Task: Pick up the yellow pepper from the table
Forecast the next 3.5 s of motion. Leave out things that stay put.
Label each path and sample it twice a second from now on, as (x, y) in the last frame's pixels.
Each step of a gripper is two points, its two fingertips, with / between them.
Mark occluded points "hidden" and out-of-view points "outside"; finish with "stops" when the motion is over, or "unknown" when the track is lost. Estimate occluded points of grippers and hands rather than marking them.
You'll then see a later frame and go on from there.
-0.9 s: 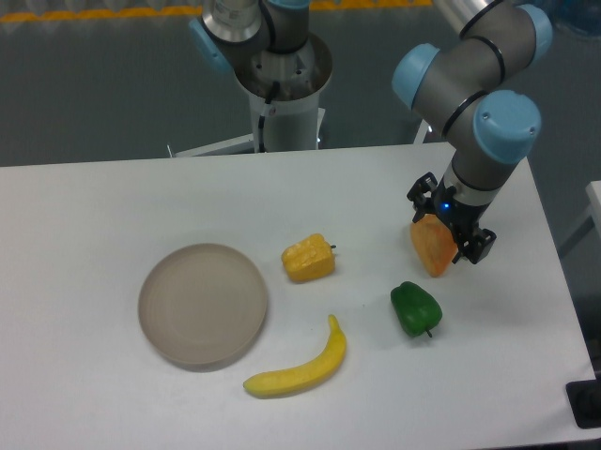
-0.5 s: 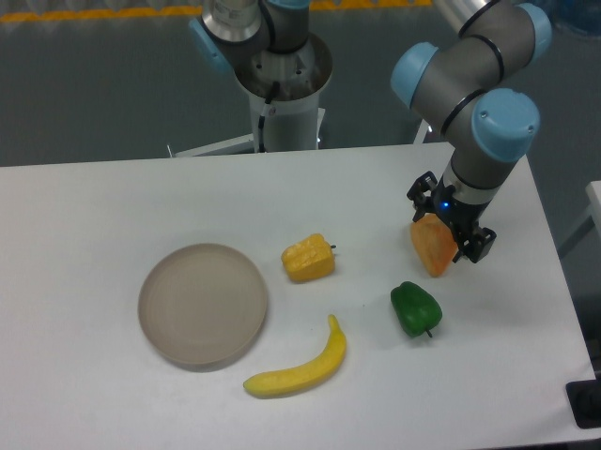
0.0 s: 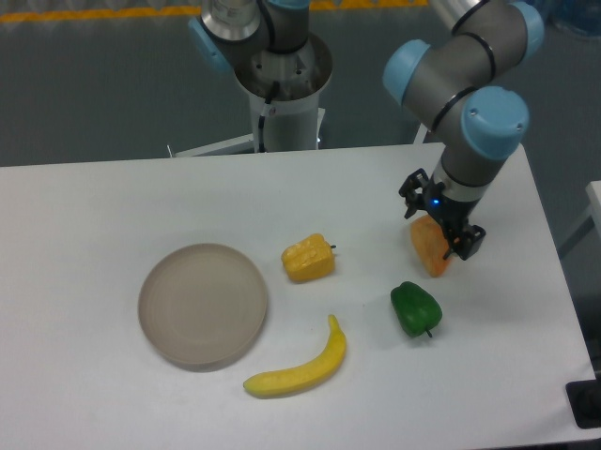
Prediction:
yellow bell pepper: (308, 259) (308, 259) (308, 259) (308, 259) (336, 261) (369, 253) (401, 244) (426, 238)
gripper: (443, 252)/(407, 215) (388, 255)/(355, 218) (338, 265)/(310, 227) (321, 273)/(295, 238) (341, 263)/(336, 257) (417, 233)/(409, 228) (435, 240)/(427, 234) (435, 240)/(428, 234)

